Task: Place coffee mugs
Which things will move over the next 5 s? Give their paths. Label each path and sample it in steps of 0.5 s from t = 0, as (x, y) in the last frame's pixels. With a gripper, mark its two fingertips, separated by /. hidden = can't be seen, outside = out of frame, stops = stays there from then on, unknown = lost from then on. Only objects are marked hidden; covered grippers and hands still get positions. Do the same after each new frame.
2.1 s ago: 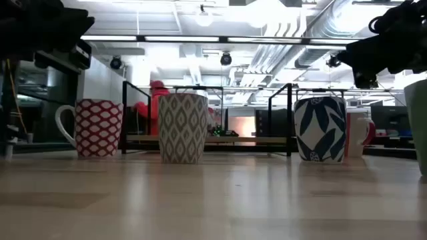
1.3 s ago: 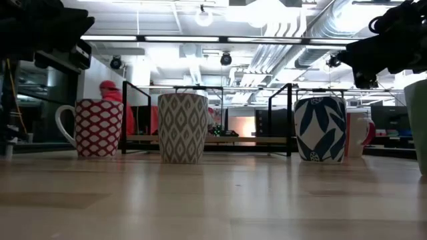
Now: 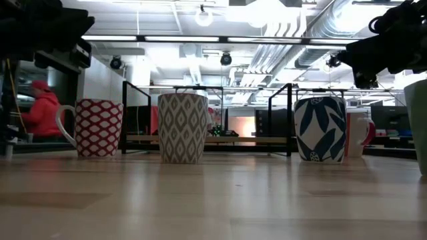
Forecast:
robot's left gripper: (93, 21)/(89, 16) (94, 20)/(89, 16) (97, 23)/(93, 19) (101, 27)/(97, 23) (101, 26)/(98, 23) (105, 15)/(103, 12) outside (120, 1)/outside (124, 50)/(121, 45) (117, 90)/(116, 88) (109, 101)/(109, 99)
robot's right gripper: (346, 50)/(339, 58) (346, 50)/(339, 58) (346, 50)/(339, 58) (346, 51)/(338, 58) (342, 52)/(336, 58) (335, 45)/(331, 51) (342, 8)/(337, 15) (329, 29)/(325, 35) (324, 41)/(321, 47) (326, 49)/(323, 54) (328, 53)/(324, 58)

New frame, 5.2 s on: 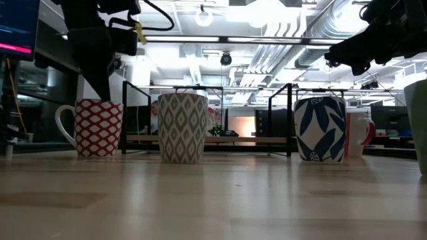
red and white lattice mug: (96, 128) (96, 128) (96, 128) (98, 128) (103, 118) (132, 81) (149, 79) (159, 100) (157, 107) stops
robot's left gripper: (109, 105)/(108, 102) (106, 118)/(105, 117) (103, 130)/(102, 131) (102, 132)/(102, 133) (104, 126)/(104, 126) (143, 77)/(143, 77) (170, 81)/(170, 81) (173, 105)/(174, 105) (170, 111)/(170, 111) stops
robot's right gripper: (329, 52)/(325, 57) (330, 56)/(326, 61) (330, 58)/(326, 63) (330, 59)/(326, 64) (330, 59)/(326, 64) (330, 59)/(326, 64) (329, 60)/(326, 65) (334, 74)/(330, 79) (339, 76)/(335, 81) (341, 80)/(336, 85) (341, 79)/(337, 85)

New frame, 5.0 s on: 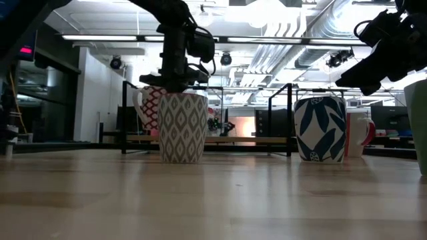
robot's left gripper: (169, 113)/(169, 113) (170, 114)/(170, 114) (170, 120)/(170, 120) (170, 119)/(173, 119) (171, 104)/(174, 104) (170, 70)/(173, 69) (156, 10)/(156, 7) (95, 45)/(93, 42) (123, 65)/(120, 63) (122, 55)/(119, 53) (119, 63)/(117, 60)
robot's right gripper: (341, 79)/(337, 85) (343, 79)/(338, 84) (344, 79)/(339, 85) (346, 84)/(341, 89) (347, 86)/(342, 91) (349, 90)/(344, 95) (339, 65)/(333, 71) (332, 45)/(327, 52) (320, 22)/(316, 28) outside (280, 33)/(276, 35)

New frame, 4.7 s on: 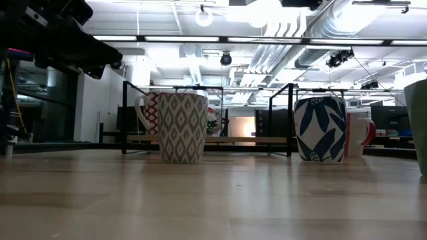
blue leaf pattern mug: (320, 129) (320, 129) (320, 129) (320, 129) (318, 127) (316, 125) (272, 57) (242, 55) (242, 85) (248, 104) (254, 110)
robot's left gripper: (121, 57)/(118, 55) (119, 63)/(117, 60) (119, 63)/(117, 61) (119, 63)/(117, 61) (119, 63)/(117, 60) (119, 63)/(117, 60) (119, 64)/(116, 61) (119, 65)/(116, 62) (116, 72)/(114, 69) stops
robot's right gripper: (281, 2)/(279, 5) (295, 53)/(290, 56) (315, 79)/(308, 82) (328, 109)/(322, 110) (327, 128)/(321, 128) (315, 124)/(315, 124) (267, 51)/(267, 51) (234, 49)/(234, 49) (238, 91)/(238, 91) (247, 102)/(247, 102) (250, 111)/(250, 111)

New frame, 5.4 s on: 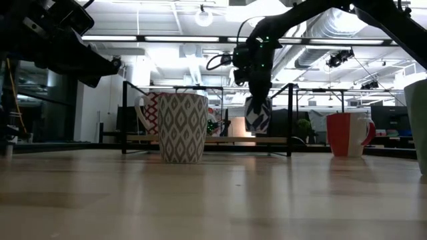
robot's left gripper: (117, 71)/(114, 69) (117, 71)/(114, 69) (117, 71)/(114, 69) (116, 72)/(114, 69) (116, 72)/(114, 70) (116, 72)/(114, 70) (116, 72)/(114, 70) (116, 72)/(114, 70) (116, 72)/(114, 70) (123, 59)/(121, 57) (130, 35)/(128, 32)
robot's right gripper: (255, 113)/(255, 113) (254, 112)/(254, 112) (253, 112)/(253, 112) (252, 117)/(252, 117) (251, 118)/(252, 119) (251, 107)/(252, 108) (259, 72)/(259, 74) (244, 52)/(242, 57) (202, 87)/(200, 89) (195, 58)/(193, 61) outside

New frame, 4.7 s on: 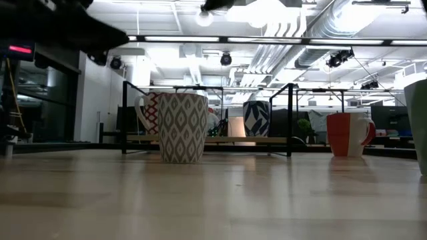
robot's left gripper: (129, 39)/(127, 36) (125, 42)/(123, 39) (117, 48)/(114, 45) (131, 43)/(129, 39) (181, 55)/(181, 53) (193, 82)/(192, 81) (188, 92)/(188, 90) (186, 111)/(186, 110) (193, 115)/(193, 114) (204, 72)/(203, 70) (235, 54)/(235, 53)
robot's right gripper: (210, 1)/(208, 5) outside (336, 55)/(330, 60) (325, 67)/(319, 72) (325, 69)/(320, 74) (327, 78)/(322, 83) (329, 83)/(323, 87) (330, 84)/(325, 88) (331, 89)/(326, 93) (333, 97)/(328, 101) (334, 100)/(328, 103)

